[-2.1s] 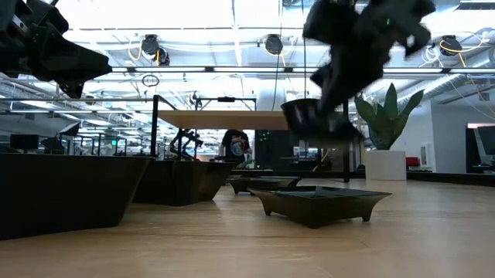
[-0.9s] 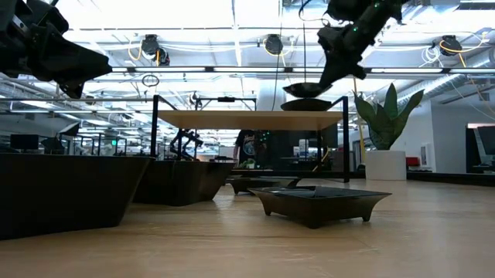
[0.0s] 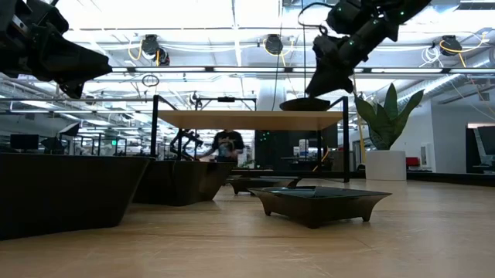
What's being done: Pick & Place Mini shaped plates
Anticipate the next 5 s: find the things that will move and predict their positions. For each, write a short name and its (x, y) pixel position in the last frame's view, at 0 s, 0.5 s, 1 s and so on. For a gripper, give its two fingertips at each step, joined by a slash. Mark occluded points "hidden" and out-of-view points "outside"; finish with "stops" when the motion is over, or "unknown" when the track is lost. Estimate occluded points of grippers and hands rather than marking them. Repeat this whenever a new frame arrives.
robot's right gripper: (308, 85)/(311, 89) (302, 77)/(307, 84) (280, 3)/(275, 16) (251, 4)/(247, 16) outside outside outside outside (369, 35)/(355, 45) (351, 54)/(345, 61) (344, 59)/(342, 63)

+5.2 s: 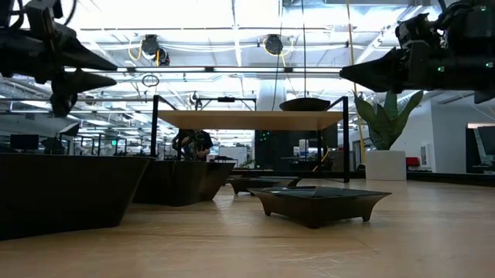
hexagonal black plate: hidden hidden hidden hidden hidden (194, 34) (202, 62) (205, 98) (204, 106) stops
robot's left gripper: (118, 83)/(118, 70) (84, 135)/(104, 125) (86, 170)/(113, 163) (92, 175)/(113, 171) (106, 168)/(106, 168) (178, 58)/(178, 57) (191, 52)/(192, 52) (195, 105)/(195, 105) (188, 110)/(191, 109) (184, 81)/(193, 76) (162, 23)/(162, 9)
robot's right gripper: (343, 62)/(341, 66) (341, 70)/(340, 73) (342, 80)/(341, 82) (345, 100)/(344, 103) (345, 98)/(344, 102) (344, 94)/(343, 99) (343, 90)/(342, 94) (343, 90)/(342, 95) (344, 93)/(343, 98) stops

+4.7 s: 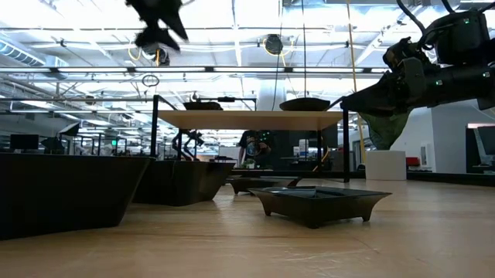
hexagonal black plate: hidden hidden hidden hidden hidden hidden hidden (185, 6) (198, 65) (203, 97) (204, 103)
robot's left gripper: (180, 50)/(186, 41) (127, 57)/(127, 47) (74, 142)/(71, 137) (66, 169)/(63, 169) (57, 180)/(53, 181) (44, 177)/(44, 177) (134, 81)/(134, 81) (181, 16)/(181, 16) (189, 65)/(189, 65) (194, 99)/(194, 99) (185, 102)/(192, 100)

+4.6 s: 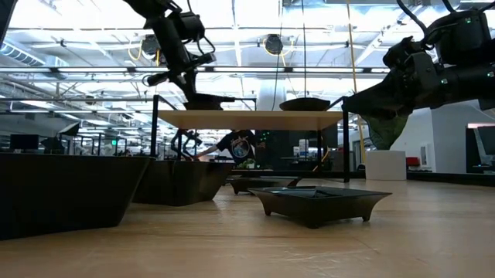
hexagonal black plate: (176, 181) (176, 181) (176, 181) (176, 181) (176, 181) (176, 181) (176, 181) (175, 181) (186, 138) hidden hidden
robot's left gripper: (194, 99)/(195, 99) (186, 98)/(194, 95) (198, 25)/(202, 13) (170, 66)/(179, 57) (158, 141)/(173, 135) (153, 159)/(169, 153) (146, 169)/(162, 163) (140, 193)/(153, 190) (163, 168)/(164, 168) (202, 46)/(203, 45) outside

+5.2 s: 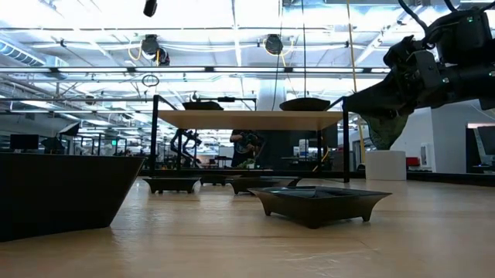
robot's left gripper: outside (201, 67)/(201, 67) (188, 95)/(188, 95) (182, 101)/(182, 101) (184, 100)/(185, 100) (188, 99)/(189, 99) (191, 99)/(192, 98) (193, 107)/(194, 107) (189, 107)/(197, 105) (184, 75)/(195, 70) (176, 6)/outside

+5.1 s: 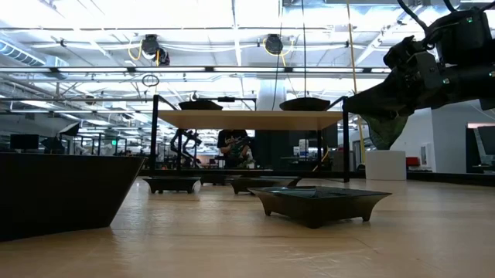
hexagonal black plate: (47, 195) (47, 195) (46, 194) (45, 194) (44, 182) (42, 181) (102, 120) (188, 28) (212, 27) (201, 71) (197, 98)
robot's left gripper: outside (122, 58)/(119, 37) (55, 160)/(49, 156) (57, 144)/(55, 140) (64, 163)/(65, 160) (42, 185)/(42, 186) (63, 150)/(63, 150) (211, 8)/(211, 8) (200, 36)/(200, 35) (188, 79)/(188, 79) (184, 100)/(184, 100)
robot's right gripper: (348, 94)/(345, 100) (348, 95)/(346, 102) (346, 86)/(344, 92) (346, 81)/(343, 88) stops

